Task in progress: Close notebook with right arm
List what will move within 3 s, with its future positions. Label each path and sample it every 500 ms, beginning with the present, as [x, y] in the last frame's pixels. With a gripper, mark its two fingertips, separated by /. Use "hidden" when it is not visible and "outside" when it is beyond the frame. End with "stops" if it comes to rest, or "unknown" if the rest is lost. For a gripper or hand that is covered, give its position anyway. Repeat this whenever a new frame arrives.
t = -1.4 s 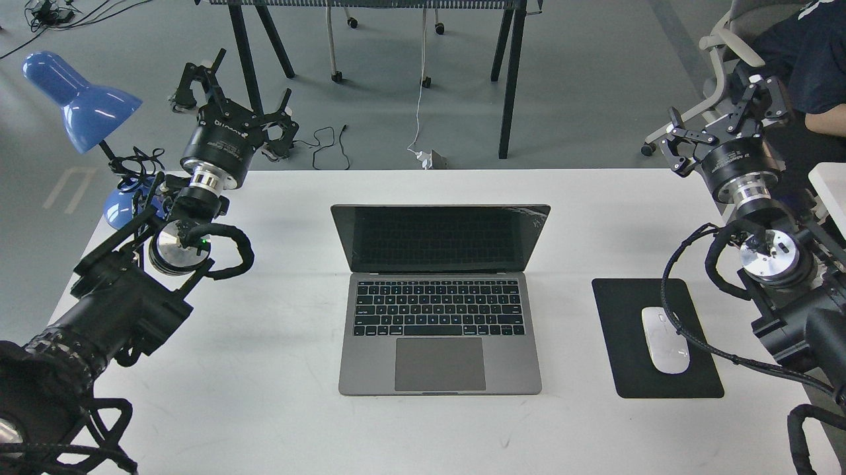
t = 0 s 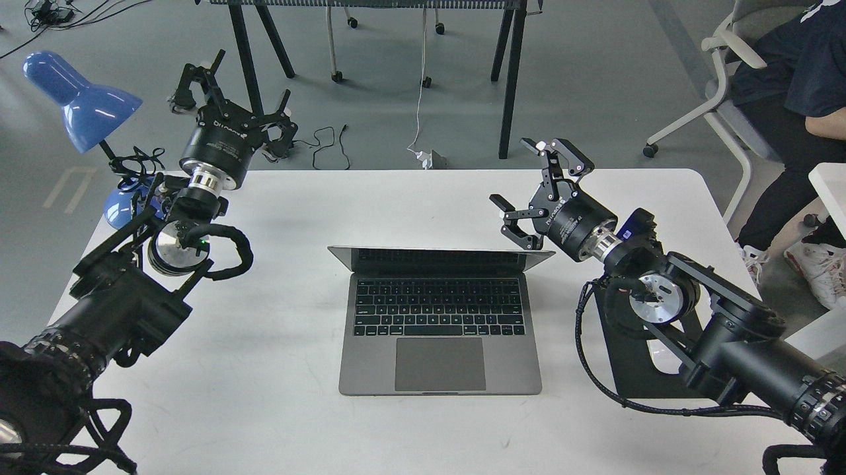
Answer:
robot's right gripper: [524, 139]/[495, 191] [521, 197]/[503, 247] [493, 252]/[491, 300] [492, 261]/[495, 307] [492, 277]/[499, 321] [592, 120]/[569, 171] [685, 71]/[628, 117]

